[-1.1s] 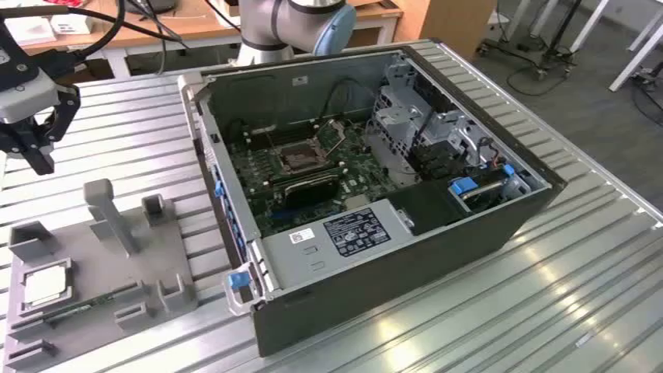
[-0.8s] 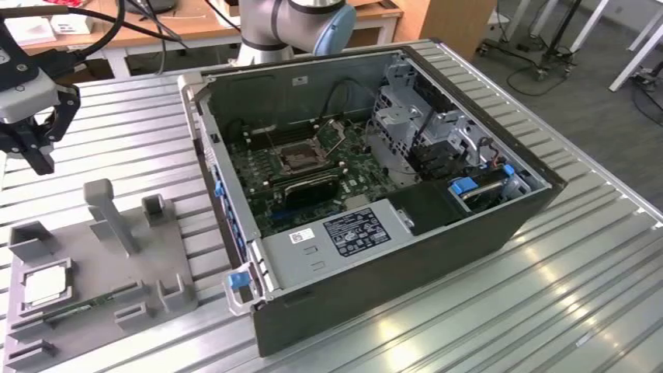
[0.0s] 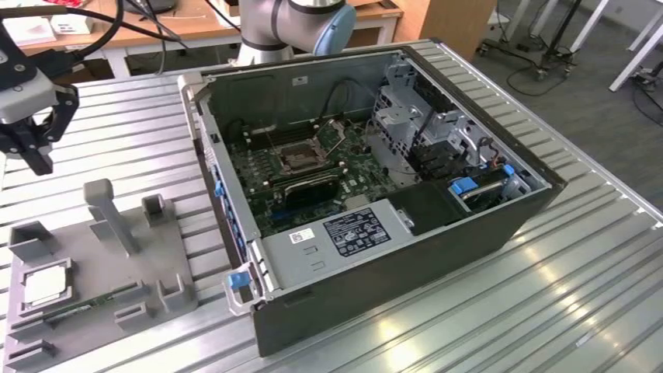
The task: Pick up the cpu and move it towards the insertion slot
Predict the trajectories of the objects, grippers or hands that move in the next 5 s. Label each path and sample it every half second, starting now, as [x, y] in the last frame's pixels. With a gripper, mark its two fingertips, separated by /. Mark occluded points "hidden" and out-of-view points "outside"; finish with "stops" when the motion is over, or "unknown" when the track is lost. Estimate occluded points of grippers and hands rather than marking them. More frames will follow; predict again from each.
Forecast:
gripper: [107, 158]/[106, 158] [106, 158]/[106, 158] [104, 158]/[104, 158] [102, 158]/[102, 158] [99, 158]/[99, 158] [97, 159]/[97, 159] [95, 159]/[94, 159] [92, 159]/[92, 159] stops

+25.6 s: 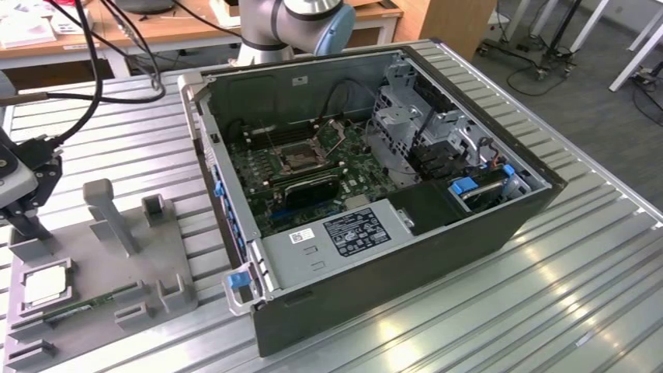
gripper: [90, 204]/[89, 204] [87, 207]/[86, 207] [83, 210]/[83, 210] [80, 215]/[80, 215] [78, 221]/[78, 221] [78, 225]/[78, 225] [79, 229]/[79, 229] [79, 231]/[79, 231] [79, 234]/[78, 234] stops

